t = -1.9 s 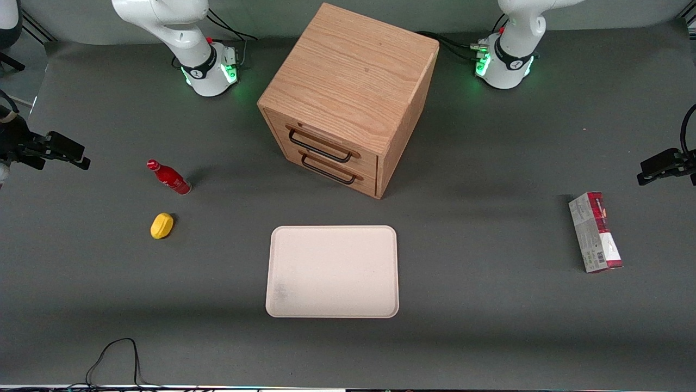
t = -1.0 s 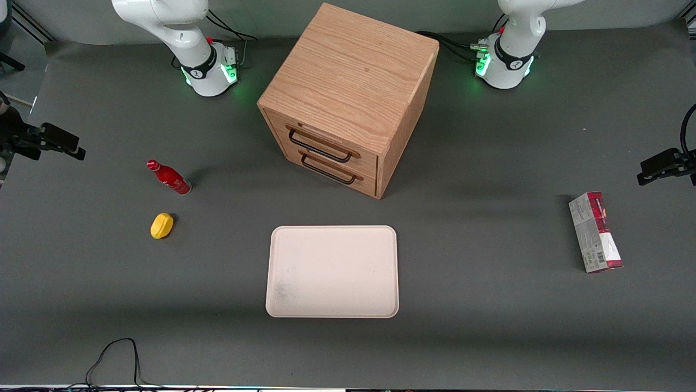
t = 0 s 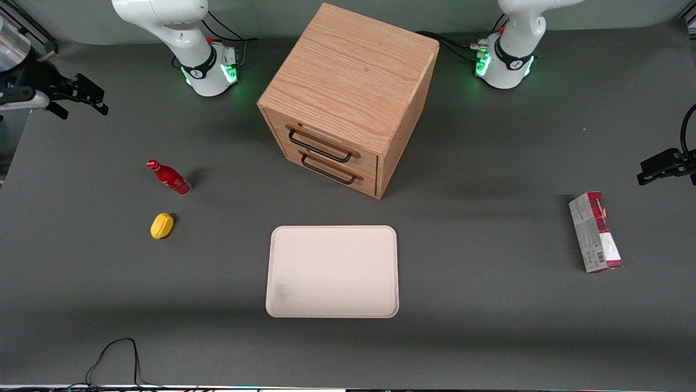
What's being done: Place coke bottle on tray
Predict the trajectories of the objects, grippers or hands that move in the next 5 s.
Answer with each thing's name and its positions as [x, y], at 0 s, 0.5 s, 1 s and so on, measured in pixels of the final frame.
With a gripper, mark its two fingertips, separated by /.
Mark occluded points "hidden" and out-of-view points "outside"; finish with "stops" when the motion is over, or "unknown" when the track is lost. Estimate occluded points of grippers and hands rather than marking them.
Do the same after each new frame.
red coke bottle: [171, 179] [171, 179] [171, 179] [171, 179] [171, 179] [171, 179] [171, 179] [161, 180] [110, 157] [79, 145] [125, 194]
gripper: [69, 117]/[106, 113] [106, 147]/[139, 144] [127, 161]/[157, 157] [136, 168]/[165, 165] [139, 168]/[167, 165] [142, 170]/[170, 167] [153, 171]/[163, 170] [143, 172]/[153, 171] [84, 150]/[96, 148] [43, 133]/[57, 132] [80, 188]/[96, 184]

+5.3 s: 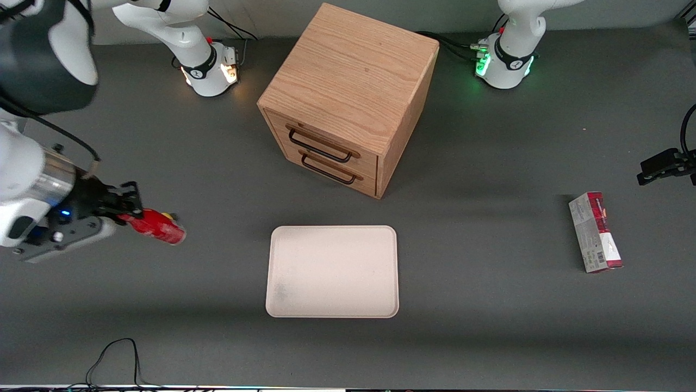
red coke bottle: [153, 224] [216, 234] [251, 249] [268, 266] [280, 281] stops
gripper: [127, 220]/[142, 215] [203, 232]/[217, 226] [234, 240]/[247, 234] [261, 269]/[273, 264] [271, 280]/[281, 275] [261, 284]/[288, 273] [238, 265]/[275, 252] [187, 226]/[229, 215] [120, 195]/[164, 190] [66, 176]/[109, 176] [49, 167]/[90, 169]

